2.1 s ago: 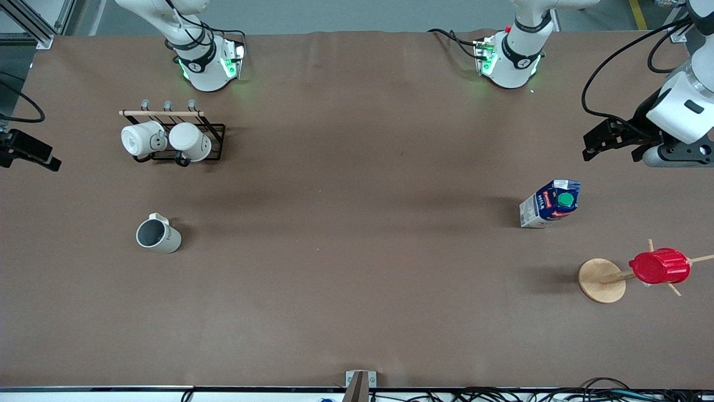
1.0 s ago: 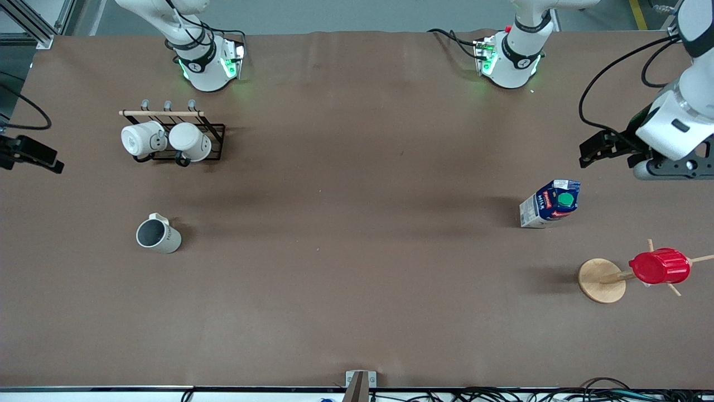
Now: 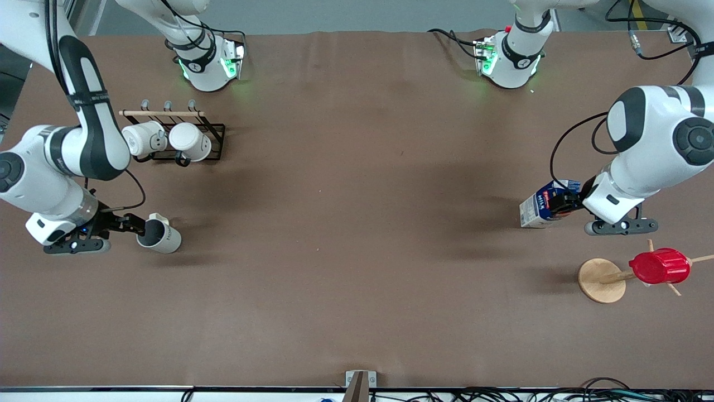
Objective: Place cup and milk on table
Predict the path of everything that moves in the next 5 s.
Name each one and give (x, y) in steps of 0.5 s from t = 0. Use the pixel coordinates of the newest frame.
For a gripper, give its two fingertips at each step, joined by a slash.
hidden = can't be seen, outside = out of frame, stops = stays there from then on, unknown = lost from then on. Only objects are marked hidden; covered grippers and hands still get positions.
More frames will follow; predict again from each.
grey mug: (158, 233) (158, 233) (160, 232) (165, 230) (169, 227) (225, 224) (305, 218) (339, 213) stops
blue and white milk carton: (549, 204) (549, 204) (549, 204) (549, 204) (549, 204) (549, 205) (549, 207) (542, 214) (481, 222) (423, 218) hidden
robot's left gripper: (553, 212)/(589, 210) (550, 212)/(583, 209) (545, 207)/(578, 205) (546, 207)/(574, 205) (546, 206)/(573, 205) (545, 204)/(571, 202) (551, 205)/(566, 204) (556, 212)/(571, 212) (485, 218)/(500, 220) (413, 208)/(427, 211) (381, 198)/(395, 199)
robot's right gripper: (107, 236)/(141, 233) (118, 237)/(149, 233) (134, 236)/(152, 233) (143, 237)/(146, 237) (145, 232)/(147, 232) (215, 224)/(216, 224) (306, 217)/(308, 217) (325, 211)/(326, 211) (325, 212)/(331, 212) (294, 218)/(322, 220) (173, 212)/(211, 215)

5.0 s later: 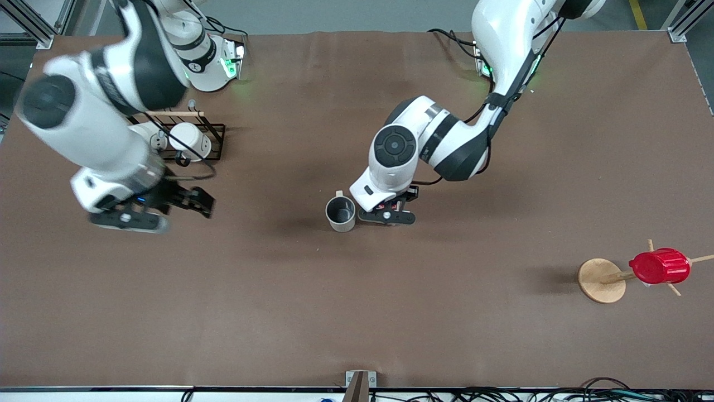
robot's left gripper: (381, 198)/(394, 199) (379, 199)/(393, 199) (382, 206)/(395, 205) (379, 203)/(392, 204) (375, 206)/(401, 207) (407, 217)/(445, 215) (477, 202)/(518, 200) (531, 191)/(571, 189) (565, 172)/(610, 172) (577, 167)/(622, 167) (589, 164)/(634, 163)
robot's right gripper: (166, 209)/(206, 213) (43, 172)/(88, 174) (32, 173)/(78, 173) (33, 169)/(79, 169) (20, 167)/(67, 168) (17, 167)/(64, 168) (20, 168)/(67, 168) (18, 168)/(65, 168) (6, 170)/(55, 164) (16, 166)/(64, 162) (13, 166)/(61, 163)

